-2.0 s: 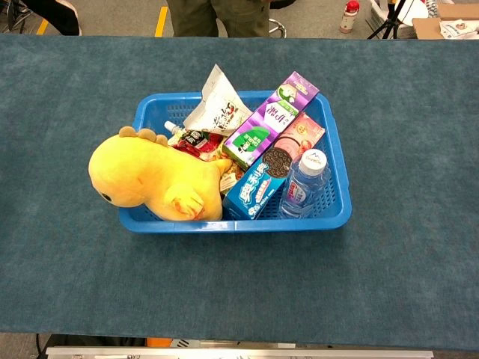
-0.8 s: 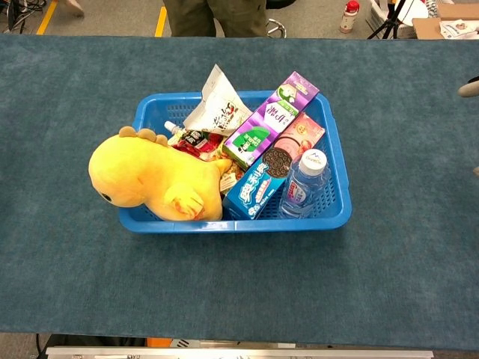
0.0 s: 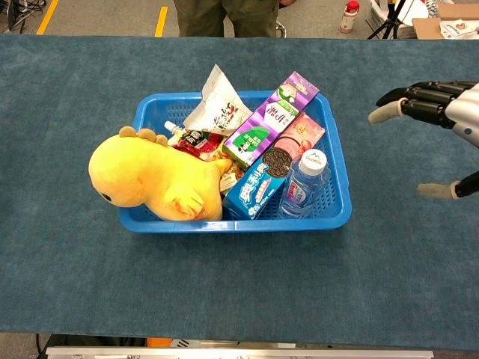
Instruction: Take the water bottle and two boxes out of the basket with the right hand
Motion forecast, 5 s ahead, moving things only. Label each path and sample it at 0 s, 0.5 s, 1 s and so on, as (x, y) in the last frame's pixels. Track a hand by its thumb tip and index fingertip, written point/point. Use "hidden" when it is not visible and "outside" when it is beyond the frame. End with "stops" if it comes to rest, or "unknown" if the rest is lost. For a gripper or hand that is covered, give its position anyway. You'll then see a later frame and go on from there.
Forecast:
clear water bottle: (304, 185) (304, 185) (304, 185) (304, 185) (304, 185) (304, 185) (311, 189) (311, 185) (308, 161) (329, 109) (398, 109)
purple toothpaste box: (270, 120) (270, 120) (270, 120) (270, 120) (270, 120) (270, 120) (270, 120) (270, 120) (257, 111) stops
blue and pink Oreo box: (274, 166) (274, 166) (274, 166) (274, 166) (274, 166) (274, 166) (274, 166) (274, 166) (266, 160) (279, 164) (279, 164)
right robot hand: (418, 190)/(369, 119) (380, 191)/(327, 120) (356, 197)/(299, 130) (335, 203)/(278, 140) (321, 204)/(264, 145) (318, 205)/(279, 166) (318, 207)/(295, 177) (317, 200)/(296, 171) (313, 179)/(292, 145) (333, 135)/(311, 87) (397, 139)/(377, 88)

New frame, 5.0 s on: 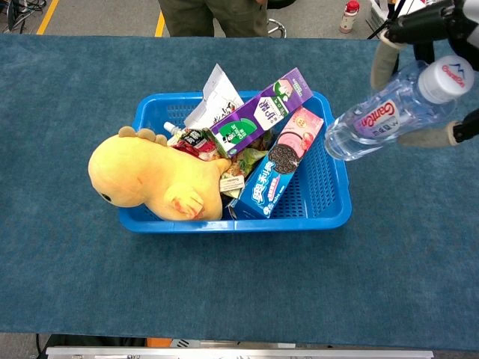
clear water bottle: (398, 109) (435, 156) (446, 193) (454, 222) (460, 234) (452, 243) stops
right robot hand: (397, 139)/(377, 88) (443, 178)/(422, 134) (457, 212)/(437, 172) (469, 238)/(447, 200) (475, 249)/(454, 213) (478, 251)/(421, 174) (437, 190)/(373, 111) (367, 145)/(311, 73) (312, 138)/(262, 78) (281, 140)/(233, 86) (274, 144)/(228, 91)

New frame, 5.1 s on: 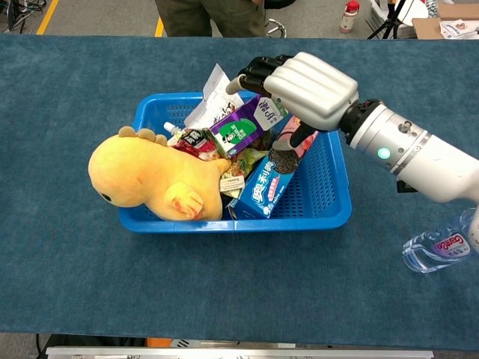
purple toothpaste box: (260, 114) (260, 114) (261, 114) (263, 114) (266, 111) (266, 95) (293, 61) (352, 25) (422, 43) (463, 98) (472, 135)
right robot hand: (272, 145)/(228, 91) (264, 141)/(222, 85) (263, 139)/(228, 91) (263, 137)/(239, 101) (265, 134)/(247, 101) (263, 117)/(245, 80) (288, 88)/(270, 43) (341, 57)/(323, 0) (412, 70)/(398, 23) (459, 122)/(444, 79) (476, 155)/(459, 117)

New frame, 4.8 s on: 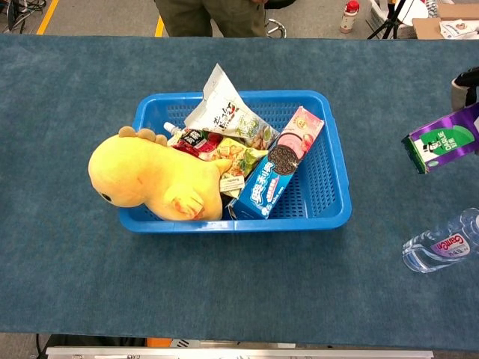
purple toothpaste box: (472, 129) (473, 144) (472, 167) (473, 191) (476, 194) (476, 194) (476, 194) (476, 194) (476, 194) hidden (476, 194)
right robot hand: (475, 150)/(457, 111) (478, 163)/(461, 126) (478, 171)/(460, 132) (471, 165)/(442, 120) (405, 156)/(368, 109) (353, 161)/(312, 120) (322, 172)/(280, 136) (303, 179)/(261, 147) (296, 179)/(257, 148) (295, 175)/(264, 149) (299, 168)/(273, 143)

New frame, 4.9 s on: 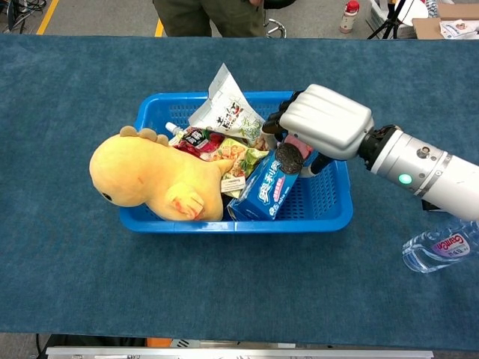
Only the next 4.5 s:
blue and pink Oreo box: (284, 164) (287, 144) (337, 115) (387, 116) (413, 145) (404, 165) (386, 172) stops
right robot hand: (297, 172)/(271, 148) (305, 151)/(280, 125) (354, 123)/(331, 93) (404, 124)/(382, 93) (433, 153)/(408, 124) (437, 170)/(407, 139) (441, 170)/(403, 128) (461, 148)/(415, 94) outside outside

